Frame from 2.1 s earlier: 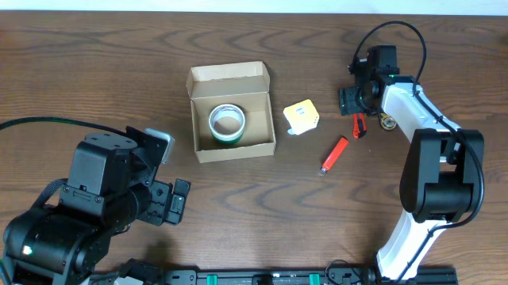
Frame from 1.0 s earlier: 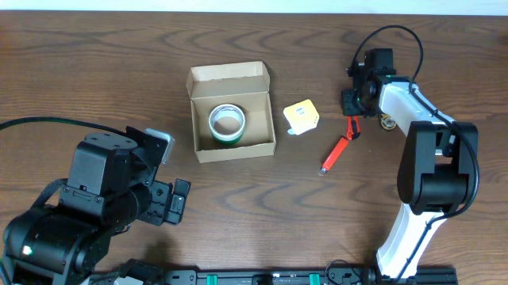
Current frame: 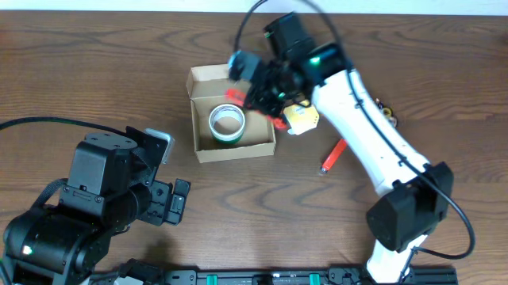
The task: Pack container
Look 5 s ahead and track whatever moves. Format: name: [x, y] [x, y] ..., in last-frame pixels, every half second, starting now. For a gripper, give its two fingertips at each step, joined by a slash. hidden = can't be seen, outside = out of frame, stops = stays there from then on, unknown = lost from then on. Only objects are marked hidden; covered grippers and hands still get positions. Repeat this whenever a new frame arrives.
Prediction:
red utility knife: [256, 109] [240, 133] [237, 139] [235, 145] stops
black correction tape dispenser: [386, 116] [386, 116] [386, 116] [386, 116] [386, 116] [386, 116] [386, 116] [384, 116] [381, 116] [370, 99] [321, 82]
robot's right gripper: [246, 103]/[249, 98] [229, 133]/[230, 126] [229, 137]/[229, 121] [229, 120]/[235, 95] [326, 77]/[360, 62] [359, 103]/[391, 98] [367, 116]/[398, 112] [370, 120]/[397, 118] [377, 119]/[391, 117] [371, 108]/[384, 108] [314, 78]/[327, 74]

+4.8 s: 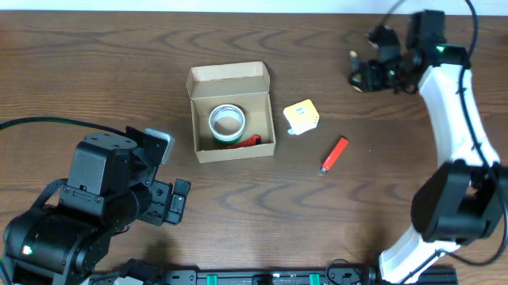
black correction tape dispenser: [357, 74] [267, 93] [258, 112] [261, 122] stops
red stapler: [334, 155] [334, 155] [334, 155] [334, 155] [334, 155] [334, 155] [334, 155] [334, 155] [333, 152] [319, 130] [284, 101]
robot's right gripper: [354, 78]/[367, 76] [268, 100]/[281, 95] [254, 119]/[268, 115] [247, 122]/[274, 116] [264, 100]/[295, 94] [333, 114]/[364, 122] [330, 139]/[355, 151] [325, 143]/[347, 154] [328, 146]/[339, 152] [325, 115]/[330, 117] [266, 99]/[271, 97]

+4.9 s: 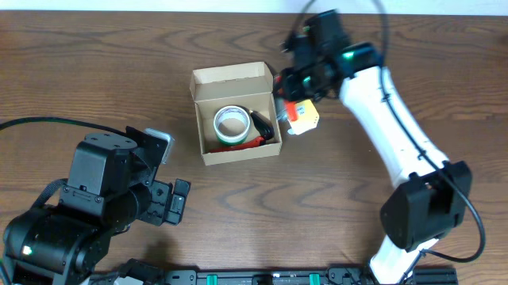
red stapler: [285, 99] [278, 109] [272, 120] [266, 124] [259, 128] [253, 131] stops
robot's right gripper: [278, 91]/[284, 90] [261, 106]/[267, 104] [265, 112]/[271, 111] [257, 113]/[276, 110] [284, 86]/[314, 82] [305, 113]/[337, 107] [290, 121]/[320, 108] [288, 125]/[317, 109] [287, 126]/[316, 111] [289, 125]/[314, 114] [295, 132]/[317, 124]

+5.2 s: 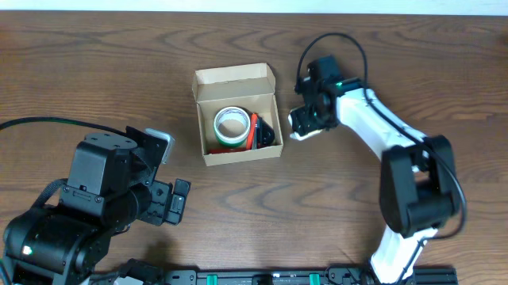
yellow sticky note pack: [306, 122] [283, 90] [249, 108] [230, 120] stops
robot's left gripper: [141, 169]/[187, 185] [141, 169]/[187, 185] [141, 168]/[187, 185] [141, 169]/[187, 185] [141, 169]/[187, 185] [141, 168]/[187, 185] [142, 168]/[188, 185] [170, 114]/[171, 114] [180, 84]/[181, 84] [199, 105]/[199, 104] [206, 86]/[207, 86]
robot's right gripper: [297, 125]/[320, 117] [267, 100]/[295, 86] [229, 122]/[257, 115] [216, 123]/[244, 116] [211, 126]/[247, 116] [245, 96]/[277, 86] [323, 91]/[323, 91] [297, 91]/[297, 91] [293, 87]/[293, 87] [279, 90]/[279, 90] [274, 78]/[274, 78]

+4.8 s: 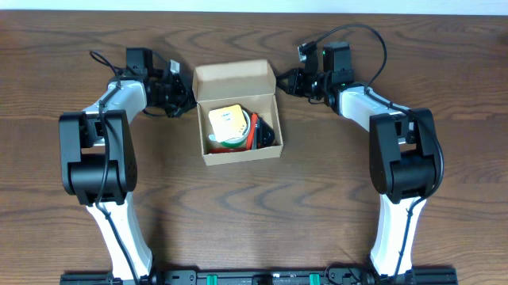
cardboard box with lid: [238, 112] [241, 99] [242, 102] [240, 118] [240, 127] stops
robot's left gripper: [205, 96]/[205, 96] [208, 81]/[209, 80] [206, 66]/[206, 66] [199, 70]/[199, 69] [202, 101]/[203, 102] [210, 133]/[211, 133] [210, 141]/[210, 141] [210, 140]/[210, 141] [203, 140]/[204, 140] [171, 181]/[172, 181] [142, 202]/[185, 216]
robot's right gripper: [275, 80]/[275, 80] [271, 75]/[271, 75] [271, 58]/[271, 58] [278, 74]/[278, 74] [276, 105]/[276, 105] [270, 142]/[270, 142] [272, 140]/[272, 140] [281, 151]/[281, 151] [284, 141]/[284, 141] [329, 158]/[329, 158] [328, 216]/[366, 194]

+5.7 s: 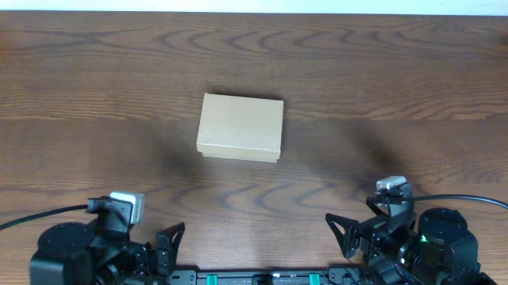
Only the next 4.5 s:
robot's left gripper: [139, 215]/[182, 226] [123, 176]/[169, 182] [148, 174]/[186, 181] stops
robot's right gripper: [328, 215]/[365, 200] [328, 215]/[365, 200] [328, 215]/[365, 201] [328, 215]/[365, 201] [328, 215]/[365, 200] [323, 188]/[363, 166] [317, 194]/[354, 175] stops

